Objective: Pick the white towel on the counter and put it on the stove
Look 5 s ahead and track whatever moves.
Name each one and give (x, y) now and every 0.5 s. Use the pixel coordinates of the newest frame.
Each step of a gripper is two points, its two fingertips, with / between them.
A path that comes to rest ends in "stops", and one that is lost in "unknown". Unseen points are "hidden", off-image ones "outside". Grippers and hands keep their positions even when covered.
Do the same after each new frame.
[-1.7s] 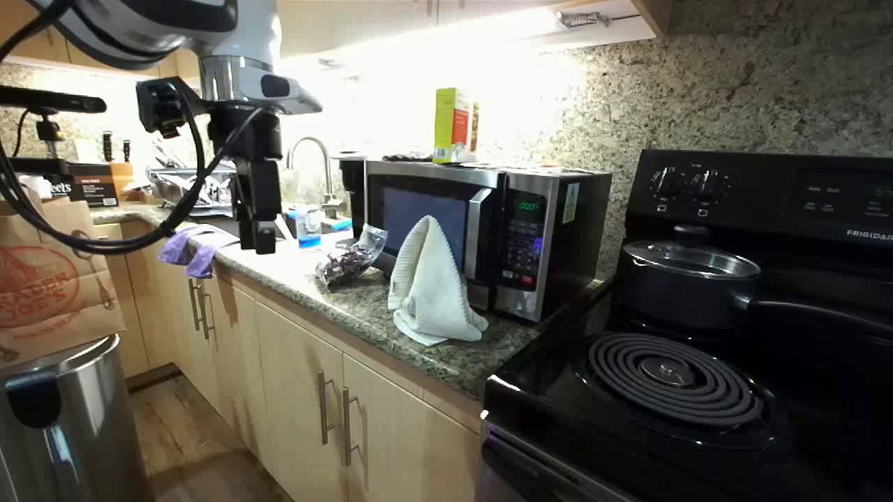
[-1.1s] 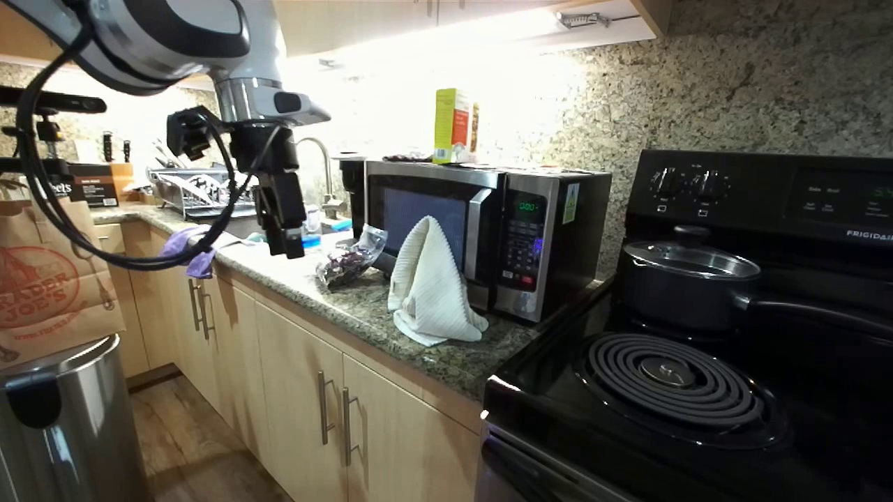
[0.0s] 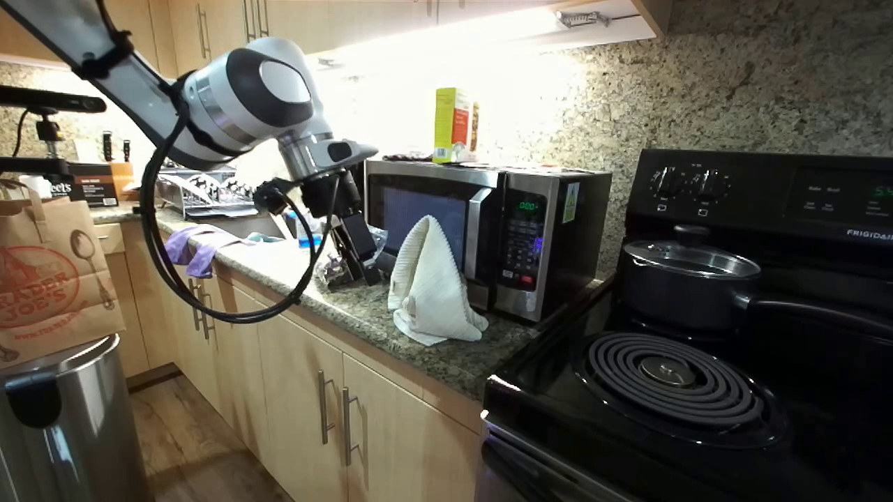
white towel: (434, 286) (434, 286) (434, 286) (434, 286) (434, 286) (434, 286) (434, 286) (433, 289) (437, 293) (449, 305) (457, 310)
gripper: (375, 284)/(361, 279) (402, 294)/(383, 286) (415, 299)/(394, 289) (424, 288)/(402, 283) (424, 301)/(402, 294) (445, 296)/(421, 291) (440, 308)/(427, 304) (428, 311)/(426, 310) (428, 311)/(426, 310) (465, 281)/(462, 281) (467, 276)/(465, 277)

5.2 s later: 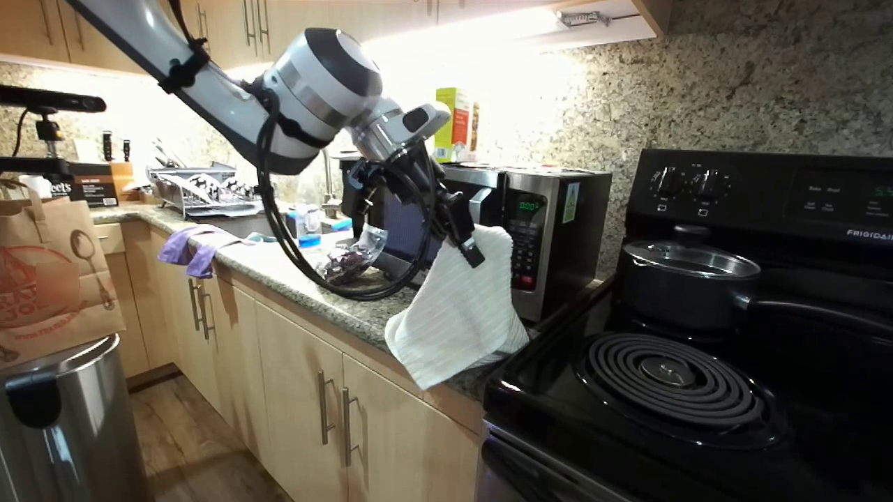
white towel: (459, 310) (599, 251) (646, 283) (687, 322) (668, 365) (680, 369) (694, 402) stops
gripper: (480, 264)/(478, 264) (617, 185)/(613, 187) (689, 156)/(684, 160) (716, 221)/(710, 225) (680, 281)/(675, 283) (701, 249)/(685, 257) (740, 164)/(698, 195) (675, 159)/(629, 193) (609, 233)/(573, 245) (459, 327)/(443, 311) (346, 329)/(335, 306)

